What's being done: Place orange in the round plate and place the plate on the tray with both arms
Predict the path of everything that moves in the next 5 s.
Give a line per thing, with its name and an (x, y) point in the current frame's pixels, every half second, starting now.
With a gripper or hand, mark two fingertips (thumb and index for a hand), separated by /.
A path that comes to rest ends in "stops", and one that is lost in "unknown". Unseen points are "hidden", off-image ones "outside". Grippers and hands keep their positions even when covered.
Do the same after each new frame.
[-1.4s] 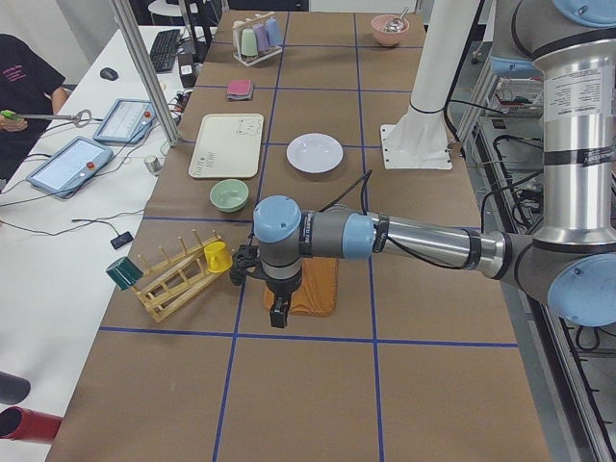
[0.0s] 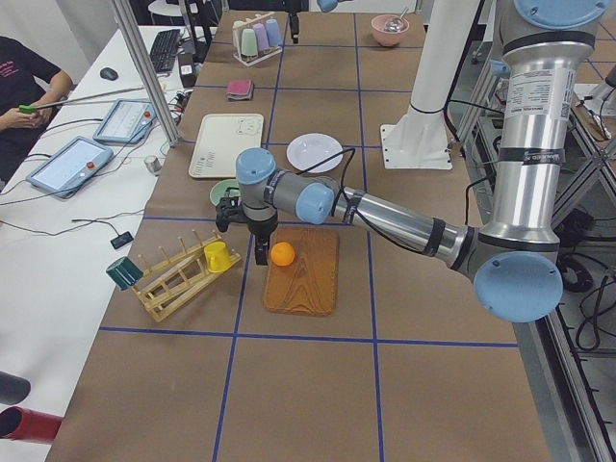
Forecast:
orange: (282, 254) (282, 254) (282, 254) (282, 254) (282, 254) (282, 254) (281, 241) (283, 209) (295, 179) (307, 149) (313, 143)
left gripper: (261, 266)/(263, 258) (260, 263)/(262, 255) (259, 260)/(260, 253) (263, 261)/(265, 251) (274, 264)/(276, 250) (280, 265)/(281, 252) (279, 252)/(280, 241) (280, 221)/(281, 210) (293, 190)/(294, 180) (307, 159)/(308, 150) (307, 155)/(308, 146)
right gripper: (294, 42)/(296, 44) (297, 55)/(301, 55) (300, 68)/(305, 66) (303, 77)/(309, 75) (308, 84)/(314, 82) (310, 88)/(317, 87) (311, 91)/(317, 89) (311, 96)/(318, 94) (315, 100)/(322, 98) (319, 105)/(325, 103) (319, 112)/(326, 110)
hand on the right: (33, 109)/(31, 117) (35, 106)/(35, 116) (38, 103)/(38, 114) (40, 104)/(41, 114) (42, 108)/(42, 117) (45, 109)/(43, 118) (45, 111)/(43, 120) (42, 115)/(41, 124) stops

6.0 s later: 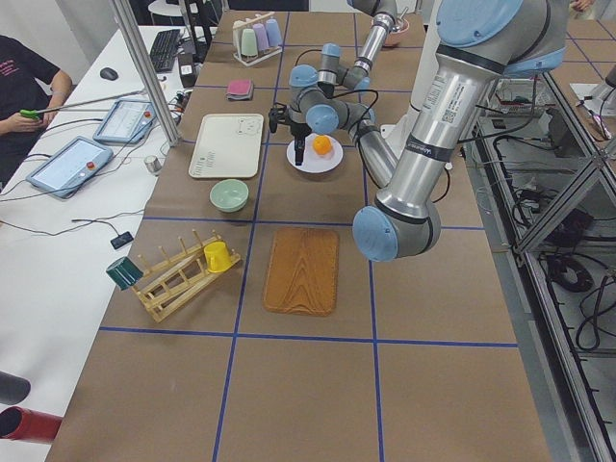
orange: (322, 145) (322, 145) (322, 147) (321, 149) (313, 150) (305, 151) (295, 150) (266, 144) (238, 138) (226, 136) (225, 136)
white round plate: (315, 153) (315, 153) (315, 155) (315, 155) (309, 151) (303, 148) (295, 144) (270, 138) (244, 132) (234, 131) (234, 132)
left gripper: (298, 166)/(299, 157) (298, 167)/(298, 159) (297, 167)/(298, 159) (296, 168)/(297, 160) (294, 173)/(295, 165) (292, 178)/(293, 171) (289, 184)/(290, 176) (283, 192)/(284, 185) (277, 201)/(278, 193) (273, 205)/(274, 197) (272, 206)/(273, 198)
right gripper: (319, 130)/(323, 128) (319, 135)/(322, 135) (318, 135)/(321, 135) (317, 134)/(320, 134) (313, 130)/(316, 130) (309, 125)/(312, 127) (302, 121)/(305, 123) (281, 116)/(284, 119) (259, 112)/(262, 115) (250, 107)/(253, 111) (250, 103)/(254, 108)

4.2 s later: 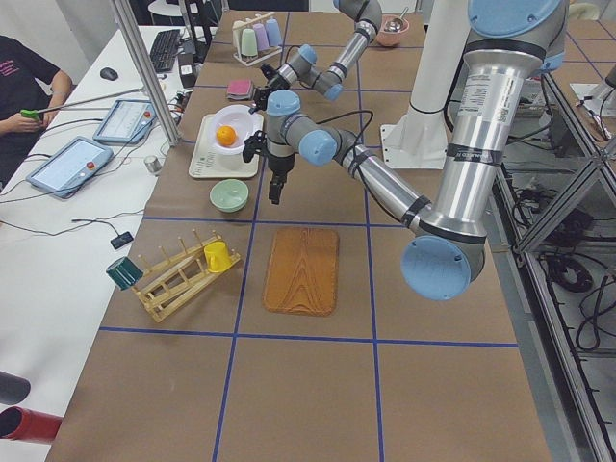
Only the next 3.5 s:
green-handled reacher stick: (85, 103) (84, 103) (83, 104) (69, 92) (6, 40) (23, 57) (41, 75) (58, 92)
left gripper: (274, 204)/(275, 196) (273, 205)/(274, 197) (272, 206)/(273, 198) (269, 213)/(270, 205) (262, 242)/(262, 234) (270, 273)/(271, 265) (277, 304)/(279, 296) (285, 335)/(287, 327)
right gripper: (250, 110)/(253, 114) (250, 106)/(253, 110) (250, 101)/(254, 106) (253, 92)/(257, 96) (269, 60)/(271, 64) (281, 46)/(283, 49) (293, 32)/(295, 34) (304, 17)/(307, 19)
hand on the left: (36, 118)/(41, 125) (34, 118)/(40, 125) (33, 118)/(39, 125) (28, 117)/(34, 124) (13, 110)/(16, 117) (13, 113)/(17, 120) (14, 116)/(19, 123) (14, 119)/(20, 126)

